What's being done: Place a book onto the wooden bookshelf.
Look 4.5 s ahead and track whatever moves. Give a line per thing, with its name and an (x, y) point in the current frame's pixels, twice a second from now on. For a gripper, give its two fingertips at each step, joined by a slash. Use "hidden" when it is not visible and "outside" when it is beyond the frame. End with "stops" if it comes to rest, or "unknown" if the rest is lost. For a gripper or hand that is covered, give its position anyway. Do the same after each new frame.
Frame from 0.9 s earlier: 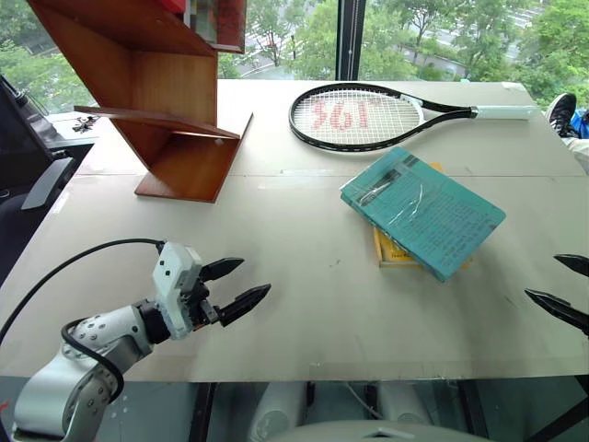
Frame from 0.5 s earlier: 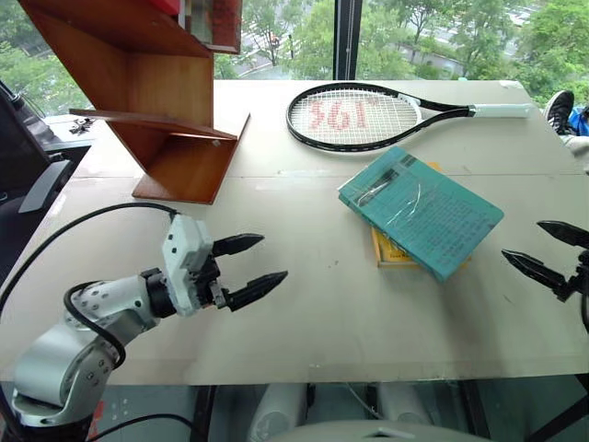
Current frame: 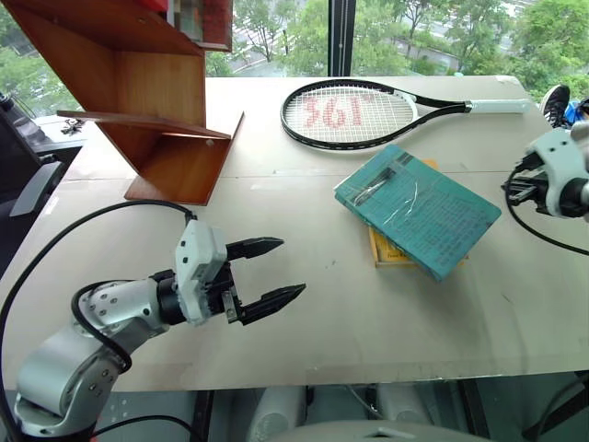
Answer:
teal book: (420, 209) (397, 213) (397, 213) (394, 210) (379, 198) (364, 186) (306, 91) (203, 67) (156, 88) (118, 109)
left gripper: (283, 241)/(306, 285) (276, 243)/(302, 283) (284, 226)/(306, 247) (323, 226)/(319, 231) (326, 208)/(322, 214) (329, 190)/(325, 197) (283, 110)/(277, 118) (182, 61)/(181, 79) (137, 78)/(137, 97) (74, 87)/(88, 121)
right gripper: (501, 186)/(506, 197) (442, 207)/(445, 220) (493, 205)/(486, 221) (526, 209)/(512, 258) (522, 210)/(506, 260) (518, 211)/(500, 261) (526, 150)/(505, 208) (488, 152)/(475, 208) (473, 157)/(461, 211) (471, 155)/(461, 207)

